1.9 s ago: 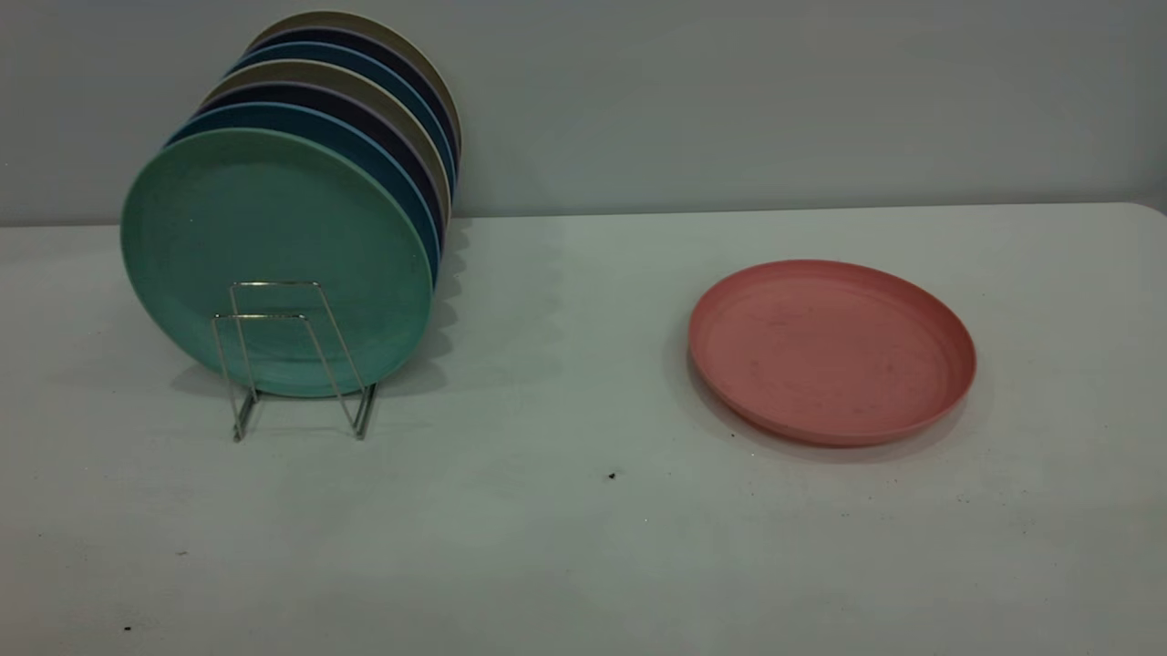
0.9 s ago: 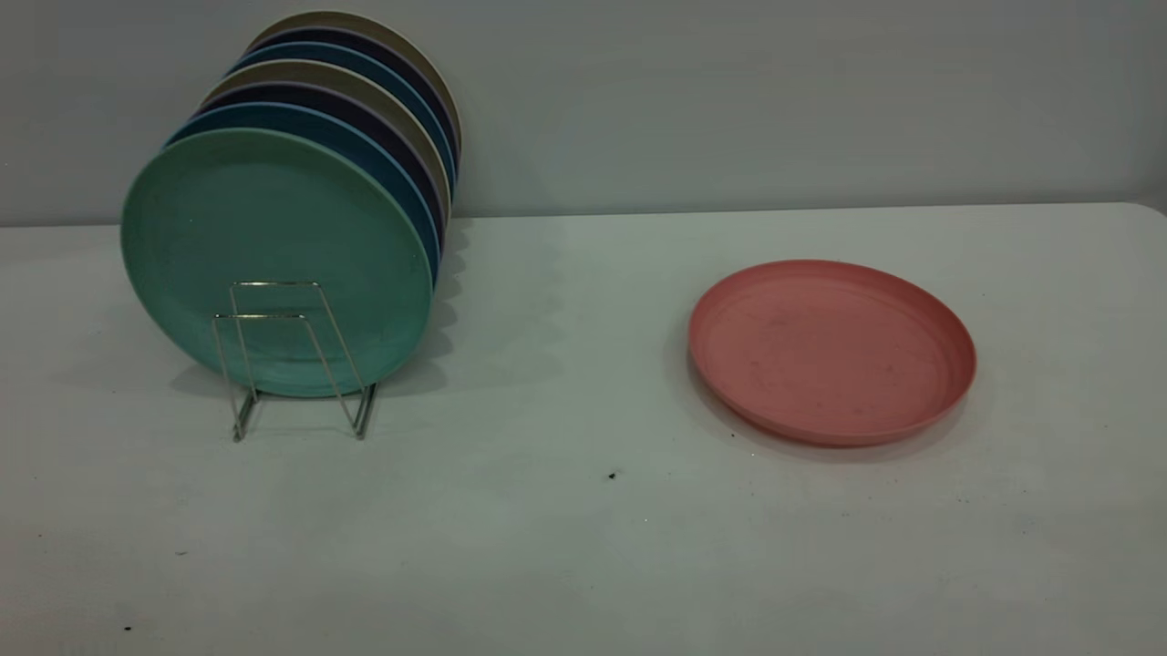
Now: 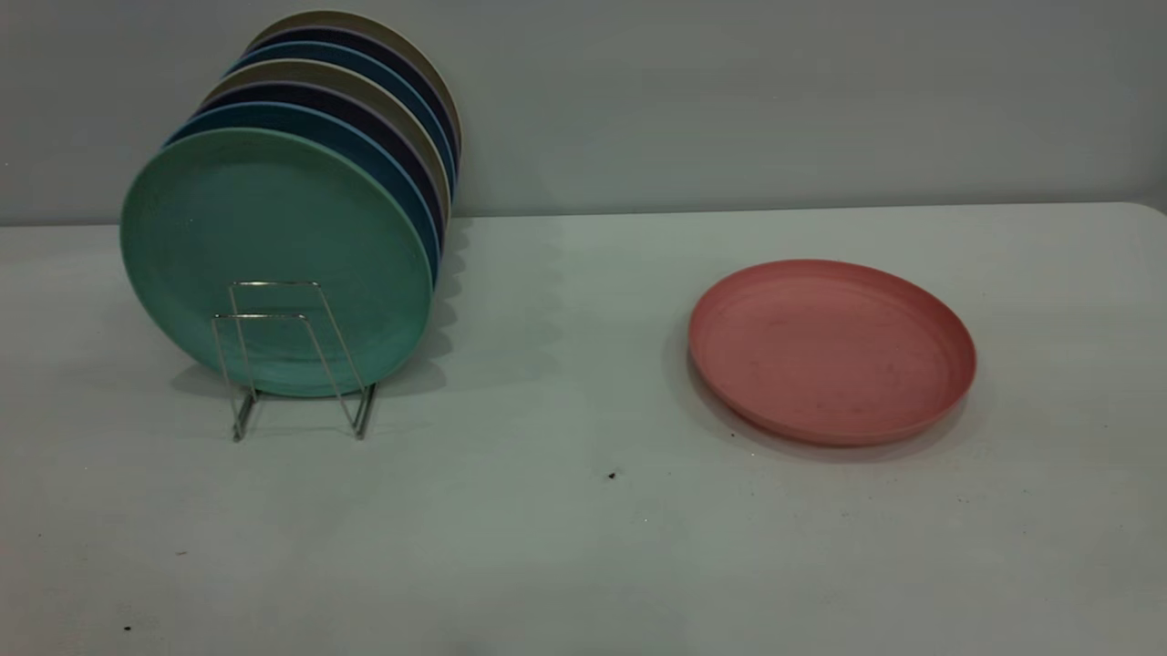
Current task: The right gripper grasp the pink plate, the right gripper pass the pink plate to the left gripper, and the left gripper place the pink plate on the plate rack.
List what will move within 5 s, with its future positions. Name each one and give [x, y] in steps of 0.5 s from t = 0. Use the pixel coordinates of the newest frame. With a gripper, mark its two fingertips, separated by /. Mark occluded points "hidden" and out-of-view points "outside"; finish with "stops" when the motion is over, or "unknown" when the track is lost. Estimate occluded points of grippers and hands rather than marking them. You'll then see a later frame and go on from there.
pink plate: [831, 352] [831, 352] [831, 352] [831, 352] [800, 341] [744, 321] [681, 264] [630, 249] [595, 229] [426, 139] [217, 85]
robot's left gripper: outside [39, 12]/[120, 2] [403, 161]/[464, 150] [467, 220]/[528, 204] [474, 219]/[536, 201] [474, 219]/[535, 201] [498, 216]/[561, 199] [516, 202]/[533, 198] [522, 206]/[533, 205] [340, 4]/[347, 9] outside
robot's right gripper: outside [1070, 191]/[1151, 199] [973, 281]/[1024, 312] [957, 344]/[1000, 381] [914, 376]/[943, 405] [862, 347]/[863, 348] [785, 287]/[786, 288] [745, 271]/[746, 272] [773, 103]/[791, 137] outside outside

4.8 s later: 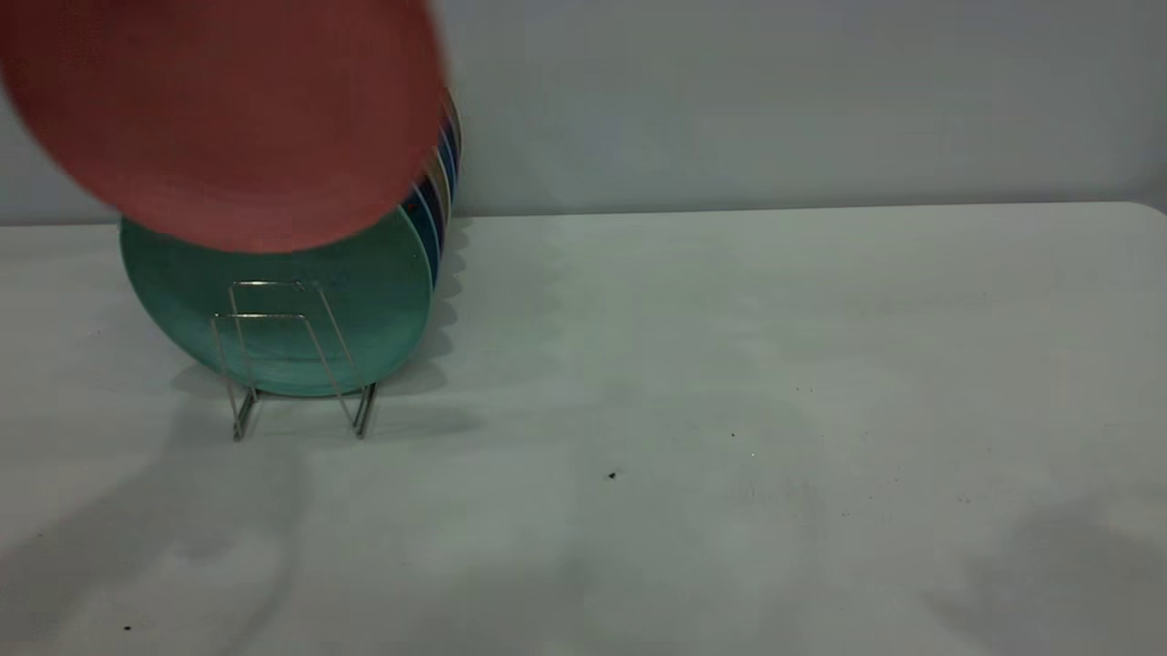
pink plate: [221, 66] [212, 114] [203, 163] [194, 211] [168, 104] [177, 136] [180, 160] [206, 222] [236, 280] [250, 298] [255, 293]
robot's left gripper: outside outside [172, 29]/[168, 44] [194, 94]/[191, 107] outside [166, 12]/[164, 27] [169, 42]/[167, 56] [190, 98]/[187, 112] [197, 100]/[193, 147] [196, 95]/[194, 148] [168, 23]/[172, 79]

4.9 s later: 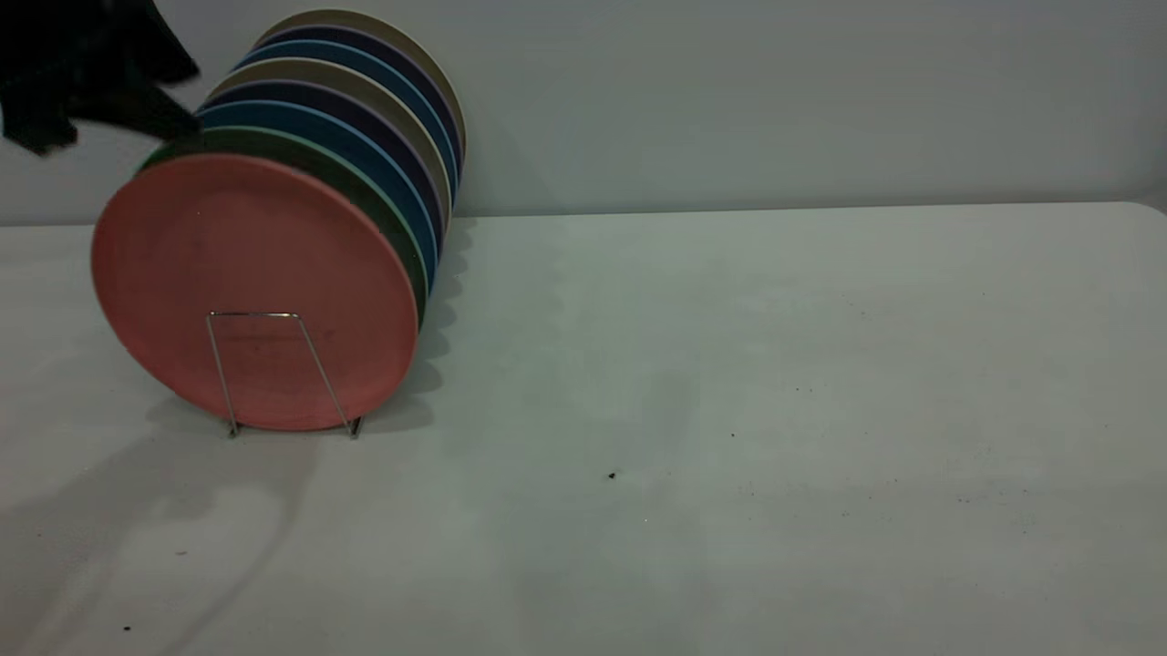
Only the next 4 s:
robot's left gripper: [189, 74]/[188, 128] outside outside outside outside outside outside outside outside

